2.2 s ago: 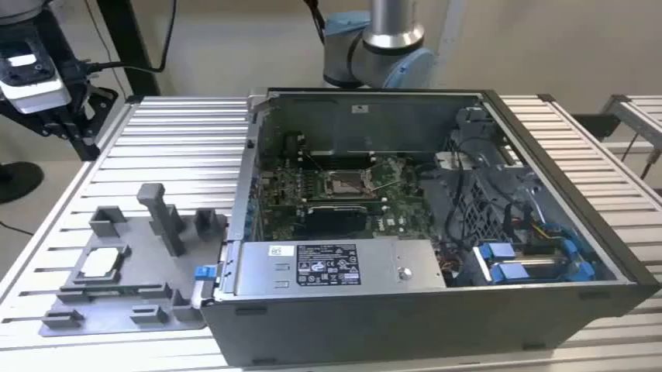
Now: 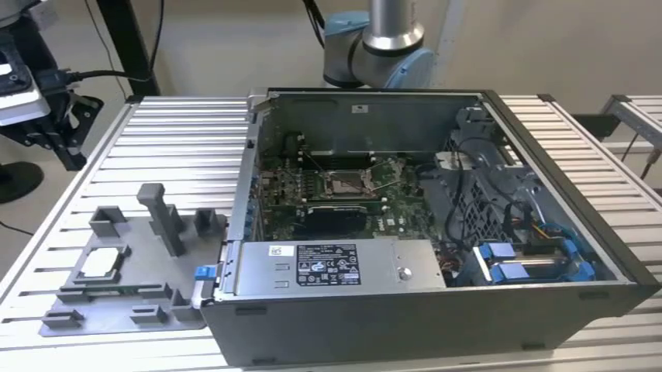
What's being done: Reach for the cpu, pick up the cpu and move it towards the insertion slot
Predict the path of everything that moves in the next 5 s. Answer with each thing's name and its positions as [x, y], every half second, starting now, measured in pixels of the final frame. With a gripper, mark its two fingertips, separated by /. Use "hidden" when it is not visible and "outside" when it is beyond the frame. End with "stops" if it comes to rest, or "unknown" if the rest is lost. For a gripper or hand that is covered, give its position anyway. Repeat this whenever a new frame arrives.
gripper: [77, 164]/[77, 164] [72, 171]/[72, 171] [71, 173]/[71, 173] [71, 173]/[71, 173] [71, 173]/[71, 173] [103, 166]/[26, 167] [103, 166]/[26, 167] [104, 167]/[27, 168] [105, 169]/[29, 170] [106, 171]/[31, 173] [107, 174]/[32, 175]

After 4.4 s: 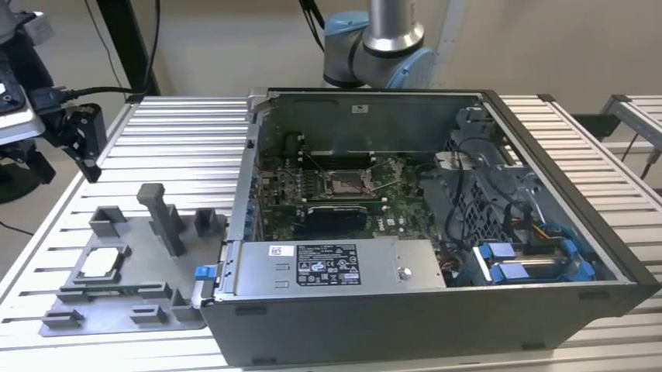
gripper: [106, 171]/[30, 172] [107, 173]/[32, 175] [108, 176]/[33, 177] [108, 177]/[34, 178] [109, 177]/[34, 178] [109, 179]/[35, 180] [110, 180]/[36, 181] [111, 182]/[38, 183] [112, 183]/[39, 185] [112, 186]/[40, 187] [113, 189]/[41, 191]

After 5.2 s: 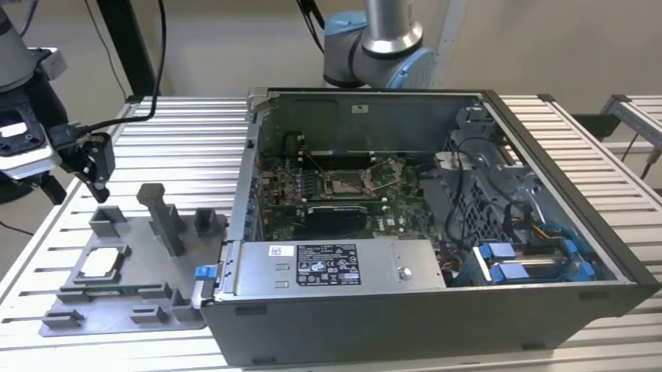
gripper: [113, 191]/[42, 193] [114, 195]/[44, 197] [115, 199]/[46, 201] [116, 201]/[47, 202] [116, 201]/[48, 202] [117, 203]/[49, 204] [119, 206]/[51, 207] [119, 208]/[53, 210] [119, 211]/[52, 212] [118, 214]/[52, 215] [119, 216]/[54, 218]

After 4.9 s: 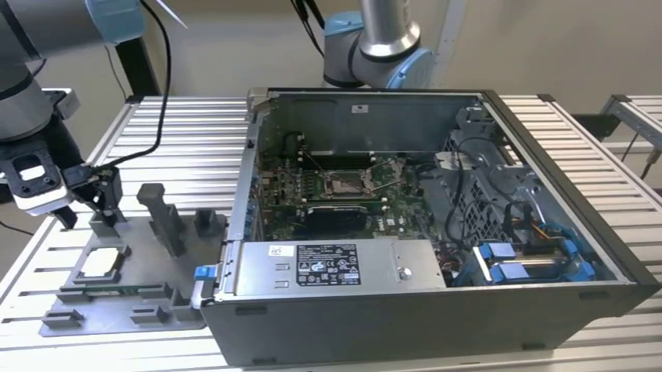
gripper: [119, 216]/[53, 217] [120, 219]/[55, 220] [122, 221]/[58, 223] [123, 224]/[60, 225] [124, 226]/[61, 228] [124, 229]/[62, 230] [125, 230]/[63, 232] [125, 230]/[63, 232] [125, 231]/[63, 233] [125, 234]/[63, 236] [125, 237]/[64, 239]

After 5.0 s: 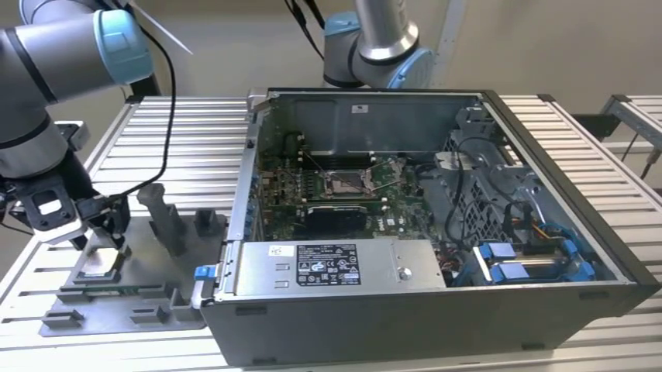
gripper: [125, 237]/[64, 239] [126, 240]/[64, 242] [126, 244]/[64, 245] [126, 247]/[65, 247] [126, 250]/[66, 250] [126, 252]/[66, 252] [125, 255]/[65, 254] [125, 255]/[65, 255] [125, 256]/[65, 255] [125, 256]/[65, 255] [99, 260]/[99, 260]

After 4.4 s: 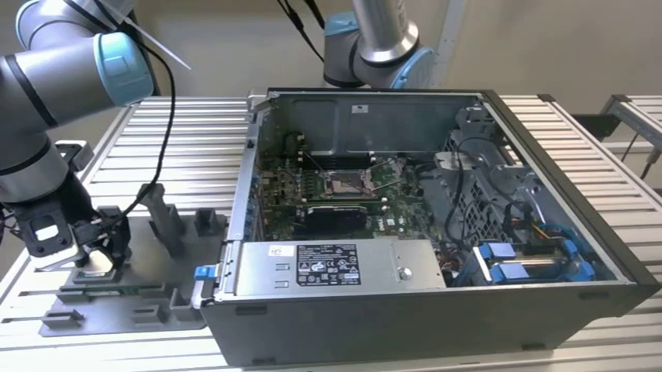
silver square CPU: [100, 262] [100, 262] [99, 261] [98, 260] [97, 259] [95, 257] [92, 254] [90, 251] stops
gripper: [125, 256]/[65, 255] [99, 260]/[99, 260] [99, 260]/[99, 260] [99, 260]/[99, 260] [98, 258]/[98, 258] [95, 255]/[95, 255] [94, 253]/[94, 253] [91, 250]/[91, 250] stops

